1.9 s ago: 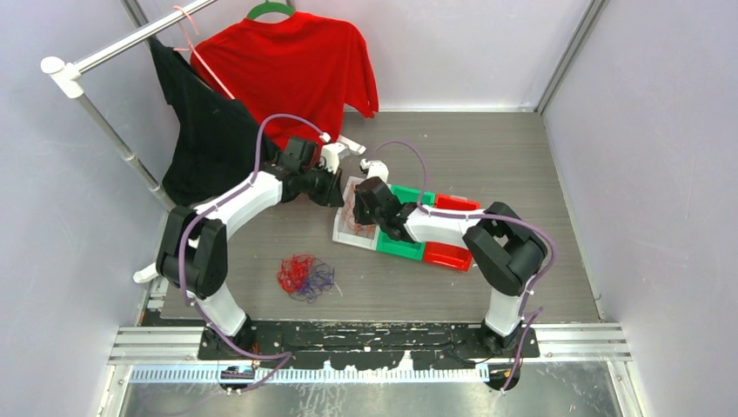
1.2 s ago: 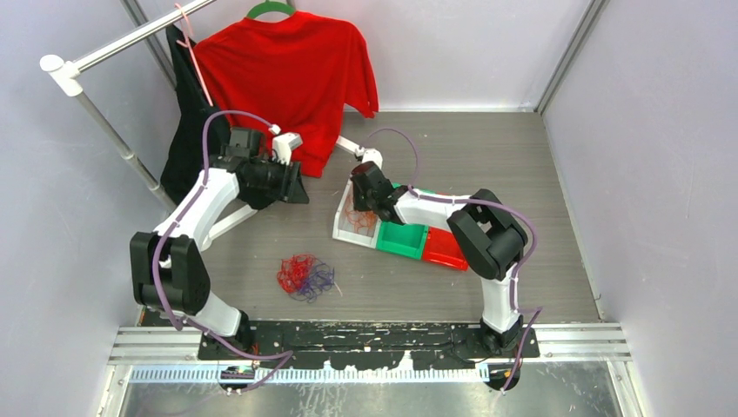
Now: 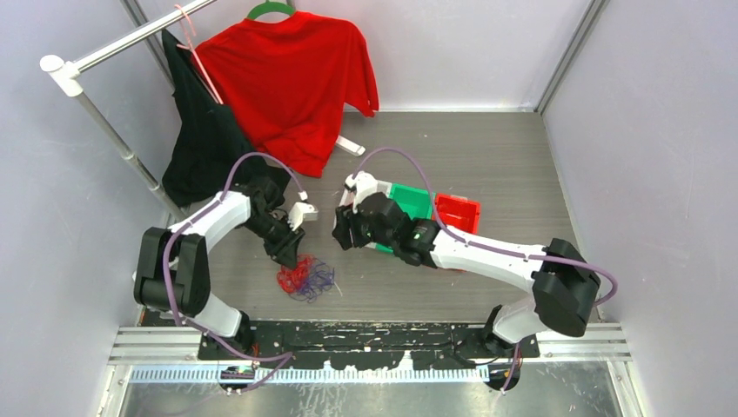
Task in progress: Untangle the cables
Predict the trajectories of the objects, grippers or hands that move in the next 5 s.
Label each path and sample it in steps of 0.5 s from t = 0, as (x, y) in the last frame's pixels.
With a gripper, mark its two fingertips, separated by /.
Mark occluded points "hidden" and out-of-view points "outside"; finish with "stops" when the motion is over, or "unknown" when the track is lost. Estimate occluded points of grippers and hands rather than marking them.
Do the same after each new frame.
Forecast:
red cable: (295, 274) (292, 266) (289, 264) (295, 263) (300, 262) (305, 263) (300, 256) (300, 249) (300, 249) (299, 249) (296, 239)
purple cable: (315, 280) (312, 280) (311, 279) (318, 268) (316, 259) (313, 252) (310, 250) (309, 242) (307, 242) (304, 242) (294, 228)
purple cable: (312, 281) (311, 281) (310, 280) (318, 270) (316, 261) (314, 253) (311, 251) (310, 244) (309, 246) (305, 250) (296, 241)
purple cable: (317, 278) (316, 278) (314, 276) (320, 266) (319, 259) (316, 252) (314, 250) (314, 244) (312, 247) (308, 252) (298, 245)
robot's left gripper: (294, 263)/(296, 267) (292, 246)/(292, 247) (283, 231)/(284, 232) (277, 220)/(284, 230) (288, 211)/(296, 232) (297, 220)/(301, 244) (299, 218)/(300, 222) (298, 212)/(298, 212) (298, 207)/(299, 207) (299, 201)/(299, 202) (296, 182)/(296, 183)
robot's right gripper: (334, 232)/(350, 224) (318, 256)/(333, 248) (323, 267)/(327, 265) (322, 248)/(323, 248) (313, 246)/(314, 245) (296, 233)/(297, 232) (294, 230)/(294, 229) (314, 208)/(318, 206) (301, 215)/(312, 207) (283, 225)/(299, 214) (287, 232)/(304, 223)

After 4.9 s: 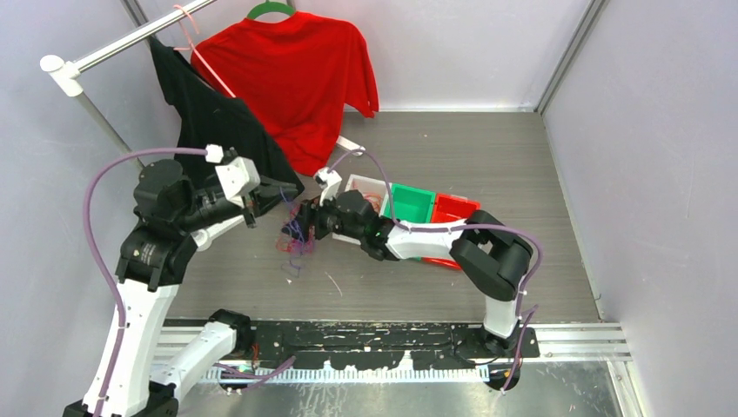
red cable: (295, 238) (299, 242) (303, 245) (304, 255) (302, 266) stops
purple cable: (295, 228) (288, 226) (280, 224) (246, 151) (215, 138) (239, 163) (262, 170) (276, 200) (281, 205) (285, 207) (284, 199)
purple cable: (296, 241) (290, 241) (284, 241) (251, 160) (223, 152) (246, 176) (266, 184) (281, 225) (285, 225) (289, 230) (290, 232)
purple cable: (299, 245) (293, 245) (287, 245) (256, 161) (228, 163) (256, 194) (313, 263) stops
robot's left gripper: (297, 187)/(297, 188) (288, 167)/(289, 168) (275, 143)/(275, 144) (225, 63)/(226, 64) outside/(153, 1) (204, 49)/(206, 50) (245, 100)/(246, 101) (271, 144)/(271, 145) (274, 151)/(275, 152) (278, 143)/(279, 144) (272, 116)/(272, 117)
robot's right gripper: (284, 228)/(300, 218) (301, 249)/(316, 242) (306, 254)/(313, 250) (310, 262)/(311, 262) (313, 266)/(314, 266) (305, 269)/(321, 258) (294, 238)/(315, 218) (289, 200)/(304, 166) (267, 205)/(269, 182) (254, 200)/(254, 191) (257, 212)/(258, 210)

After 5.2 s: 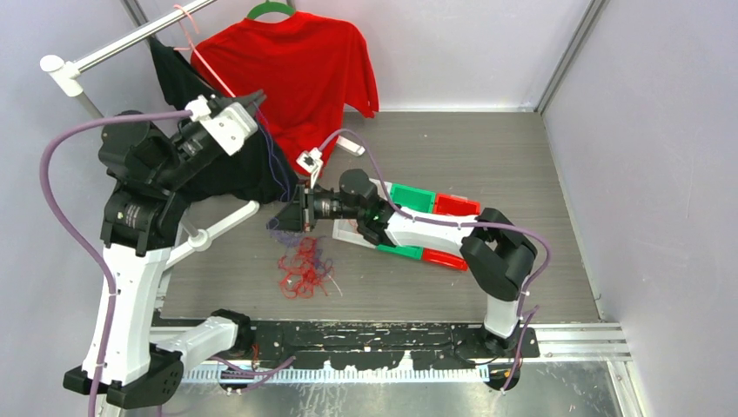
purple cable: (280, 192) (258, 138) (250, 146) (254, 164) (301, 173) (358, 195) (421, 207) (442, 197) (456, 200) (458, 217) (453, 228)
purple cable: (286, 234) (296, 252) (292, 257) stops
robot's left gripper: (263, 91)/(264, 92) (214, 26)/(215, 28) outside (234, 57)/(235, 58) (302, 111)/(302, 112) (381, 134)/(381, 135) (453, 149)/(453, 150) (478, 140)/(478, 141) (489, 134)/(489, 136) (488, 163)/(488, 164) (476, 183)/(476, 184)
robot's right gripper: (266, 227)/(268, 225) (284, 244)/(286, 243) (295, 254)/(299, 253) (299, 217)/(316, 206) (338, 188)/(359, 173) (400, 165)/(426, 163) (481, 157)/(507, 169) (487, 176)/(508, 191) (482, 186)/(501, 202) (505, 187)/(521, 206) (510, 188)/(525, 208)

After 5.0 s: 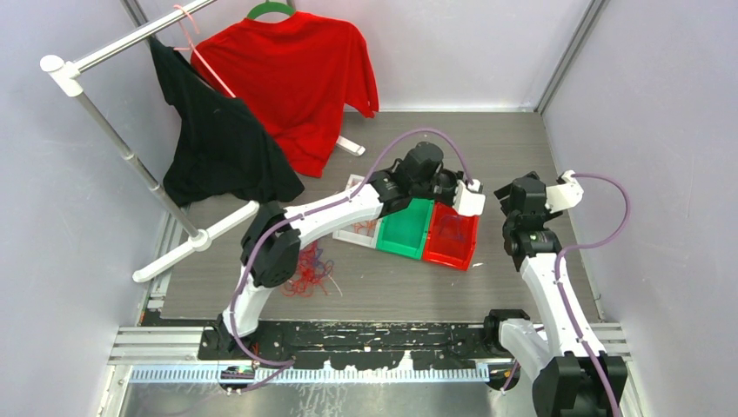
purple cable: (286, 257) hidden hidden (286, 257) (286, 257) (286, 257) (287, 257) (294, 236) (302, 212) (312, 209) (325, 208)
robot's left gripper: (474, 186)/(474, 187) (466, 214)/(465, 215) (453, 212)/(440, 229) (446, 179)/(431, 213) (297, 164)/(304, 196) (278, 238)/(281, 256) (280, 241)/(282, 256) (278, 243)/(279, 244) (291, 198)/(291, 199) (295, 180)/(296, 181) (310, 181)/(310, 182)
robot's right gripper: (510, 188)/(525, 208) (507, 188)/(522, 208) (504, 182)/(518, 202) (490, 182)/(504, 197) (426, 189)/(448, 198) (412, 183)/(429, 189) (406, 188)/(420, 191) (405, 188)/(416, 191) (361, 190)/(379, 185) (313, 218)/(327, 200) (310, 202)/(328, 185)

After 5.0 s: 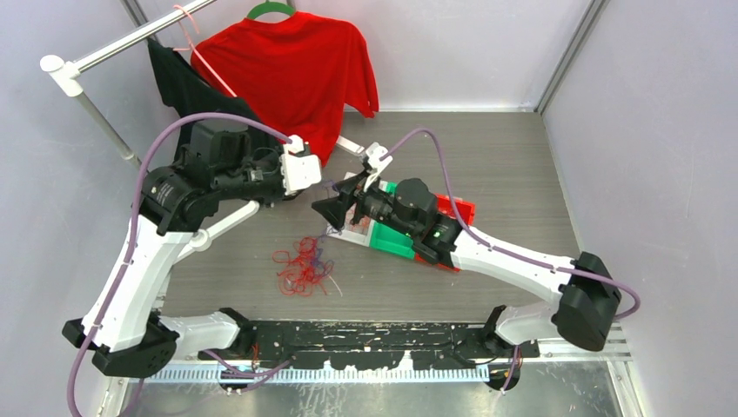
purple cable: (326, 207) (384, 187) (433, 191) (448, 199) (459, 207) (454, 216) (448, 230) hidden (444, 229) stops
robot's left gripper: (313, 179)/(313, 180) (374, 153)/(374, 154) (430, 150)/(430, 150) (451, 159)/(451, 160) (458, 178)/(458, 179) (449, 193)/(449, 194) (439, 205)/(439, 206) (441, 226)/(441, 227) (436, 219)/(430, 241) (361, 178)/(359, 214) (304, 239)/(308, 259)
robot's right gripper: (313, 203)/(332, 186) (401, 182)/(435, 178) (479, 176)/(509, 196) (515, 177)/(542, 204) (527, 176)/(552, 205) (532, 177)/(556, 207) (528, 177)/(552, 207) (531, 177)/(555, 207) (526, 175)/(552, 204) (497, 165)/(526, 189) (466, 169)/(493, 187)

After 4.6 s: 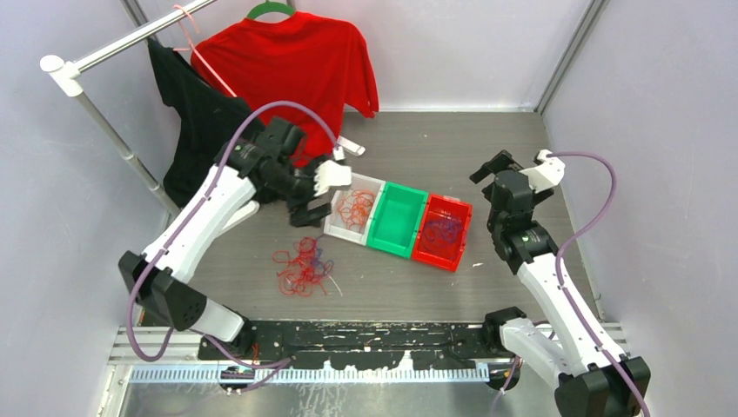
red cable: (302, 270) (302, 270) (302, 270) (303, 267) (308, 252) (314, 236) (324, 231) (322, 239) (328, 246) stops
purple cable: (316, 260) (316, 260) (316, 260) (316, 256) (317, 235) (318, 213) (314, 200) (293, 188) (282, 176) (284, 173) (329, 189)
robot's left gripper: (323, 194)/(324, 226) (307, 234)/(314, 251) (314, 230)/(321, 240) (315, 234)/(318, 237) (313, 214)/(313, 214) (311, 179)/(311, 180) (306, 168)/(307, 168) (291, 170)/(291, 171) (272, 155)/(272, 156) (272, 146)/(272, 147) (314, 158)/(314, 159)
robot's right gripper: (487, 165)/(515, 188) (462, 170)/(488, 186) (465, 167)/(490, 182) (467, 169)/(490, 183) (467, 170)/(488, 183) (450, 167)/(472, 177) (370, 182)/(388, 176) (288, 212)/(302, 196) (278, 211)/(288, 202) (305, 229)/(322, 215) (415, 154)/(441, 159)

